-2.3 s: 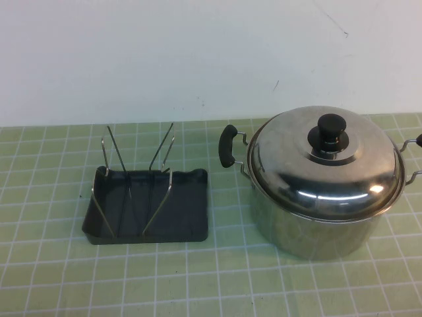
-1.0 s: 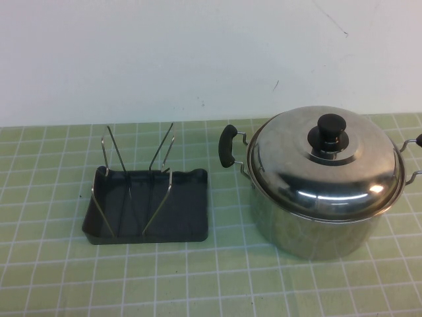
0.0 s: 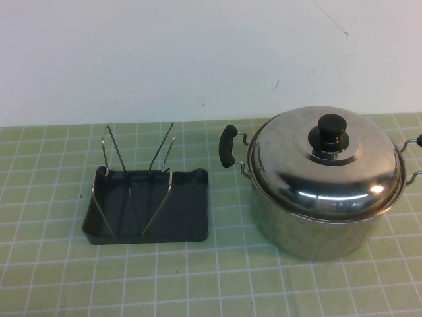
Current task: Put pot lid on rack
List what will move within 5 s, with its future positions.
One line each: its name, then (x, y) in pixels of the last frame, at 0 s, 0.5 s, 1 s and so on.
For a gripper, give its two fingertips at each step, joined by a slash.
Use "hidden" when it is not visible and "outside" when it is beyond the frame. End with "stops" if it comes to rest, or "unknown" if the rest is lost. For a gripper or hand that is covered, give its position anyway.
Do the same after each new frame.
steel pot lid with black knob: (326, 162) (326, 162) (326, 162) (326, 162) (324, 156) (345, 112) (355, 105) (350, 121) (345, 106) (342, 94) (323, 83)
robot's left gripper: outside outside outside outside outside outside outside (36, 307)/(36, 307) (133, 187)/(144, 175) (240, 102)/(256, 85) (328, 60)/(339, 54)
robot's right gripper: outside outside (407, 102)/outside (318, 112)/(354, 98) (312, 129)/(331, 120) (346, 47)/(371, 35) (360, 52)/(387, 33) (345, 72)/(370, 51) (353, 39)/(378, 18) (356, 25)/(381, 3) (353, 30)/(378, 6)

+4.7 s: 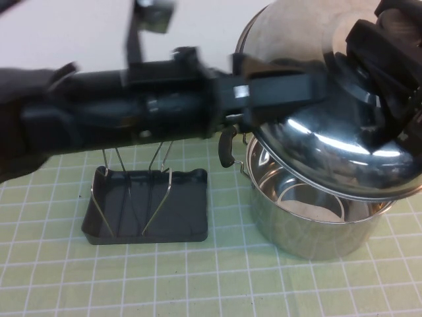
steel pot lid with black knob: (342, 94) (311, 76) (252, 61) (183, 107) (151, 131) (144, 151) (138, 162) stops
robot's left gripper: (292, 87)/(318, 72) (328, 60)/(338, 56) (288, 45)/(296, 45) (196, 129)/(203, 131) (182, 146)/(189, 149) (168, 148)/(180, 152) (135, 140)/(151, 146) outside outside outside outside
robot's right gripper: (354, 27)/(379, 4) (352, 36)/(378, 12) (361, 53)/(397, 26) (407, 70)/outside (421, 83)/outside outside outside outside outside outside outside

